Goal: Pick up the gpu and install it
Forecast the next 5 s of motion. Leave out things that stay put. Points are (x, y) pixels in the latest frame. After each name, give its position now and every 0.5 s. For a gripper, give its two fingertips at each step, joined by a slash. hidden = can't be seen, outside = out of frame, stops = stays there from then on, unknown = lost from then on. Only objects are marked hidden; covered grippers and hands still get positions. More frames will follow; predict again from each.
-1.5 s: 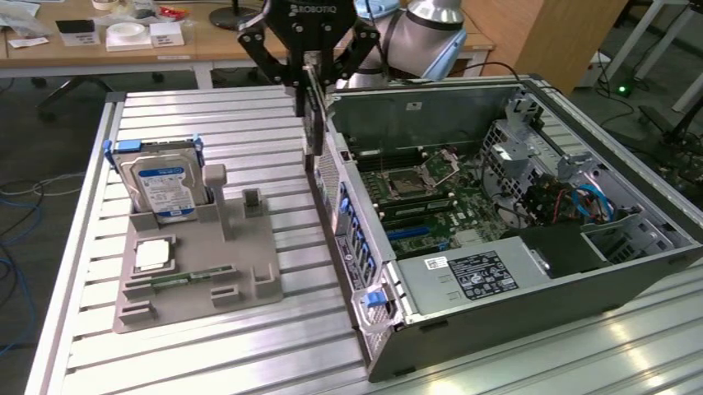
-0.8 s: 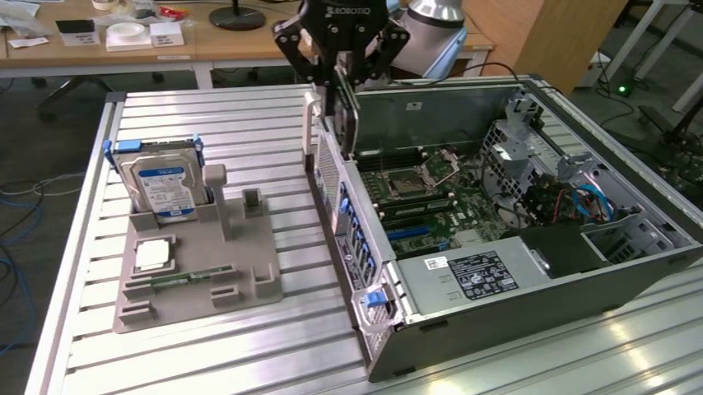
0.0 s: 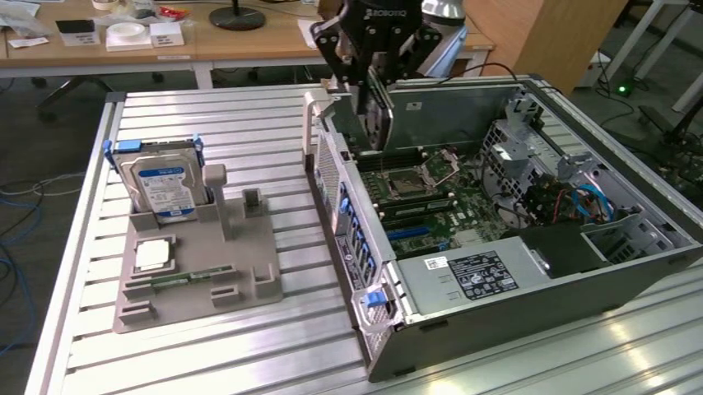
graphics card: (376, 104) (394, 104) (412, 104) (431, 103) (447, 102) (462, 102) (476, 101) (482, 101) stops
gripper: (373, 108)/(358, 109) (391, 108)/(376, 109) (408, 107)/(394, 108) (424, 107)/(411, 108) (440, 107)/(427, 108) (455, 107)/(443, 108) (470, 107)/(458, 108) (482, 107)/(470, 108) stops

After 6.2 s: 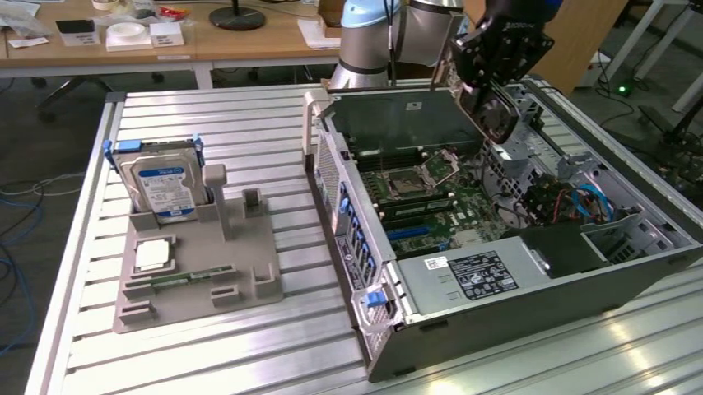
graphics card: (484, 101) (483, 100) (482, 100) (480, 99) (479, 99) (477, 98) (475, 97) stops

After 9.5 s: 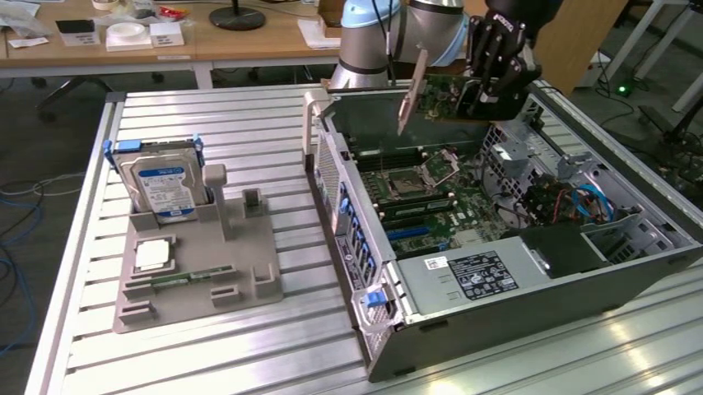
graphics card: (466, 97) (466, 99) (466, 103) (465, 109) (464, 115) (462, 120) (460, 124) (457, 128) (455, 132) (451, 137) (444, 141)
gripper: (470, 105)/(475, 113) (470, 106)/(476, 115) (467, 110)/(473, 119) (465, 114)/(471, 123) (464, 121)/(471, 130) (462, 127)/(469, 135) (460, 132)/(466, 141) (459, 135)/(465, 144) (457, 137)/(463, 146) (458, 140)/(463, 149) (449, 144)/(454, 153)

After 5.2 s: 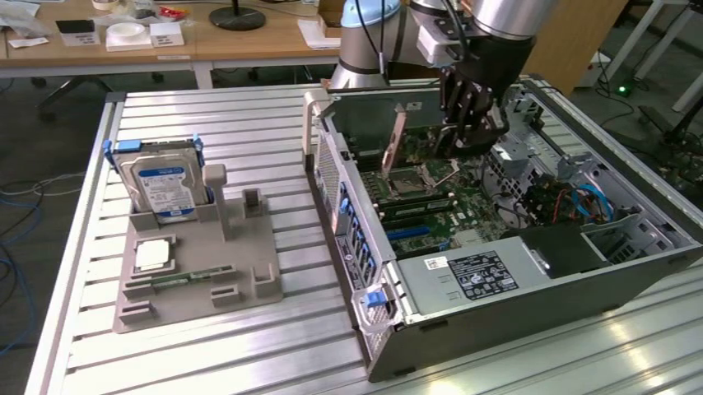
graphics card: (442, 143) (441, 146) (439, 153) (437, 159) (435, 163) (432, 168) (429, 172) (427, 176) (426, 179) stops
gripper: (446, 146)/(452, 155) (447, 149)/(452, 158) (447, 155)/(452, 164) (445, 161)/(450, 171) (441, 167)/(446, 176) (439, 172)/(444, 181) (438, 174)/(443, 184) (435, 178)/(440, 187) (435, 182)/(440, 191) (433, 186)/(437, 195) (431, 190)/(436, 199)

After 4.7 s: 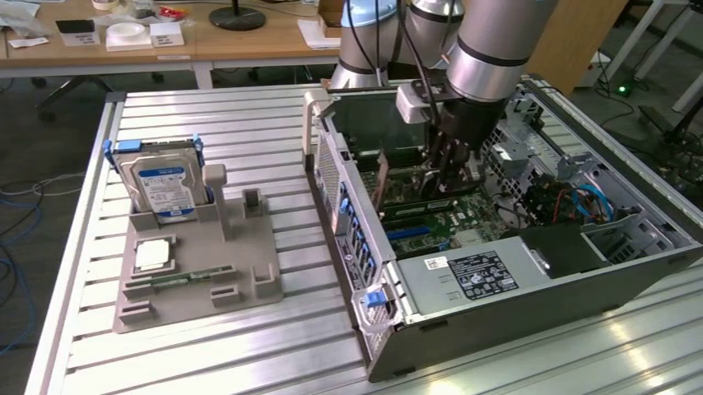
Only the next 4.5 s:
graphics card: (425, 182) (424, 185) (422, 188) (420, 191) (420, 194) (418, 197) (416, 200) stops
gripper: (432, 187)/(437, 197) (431, 191)/(435, 200) (430, 194)/(434, 203) (428, 197)/(432, 206) (427, 199)/(431, 208) (427, 202)/(431, 211) (425, 204)/(429, 213) stops

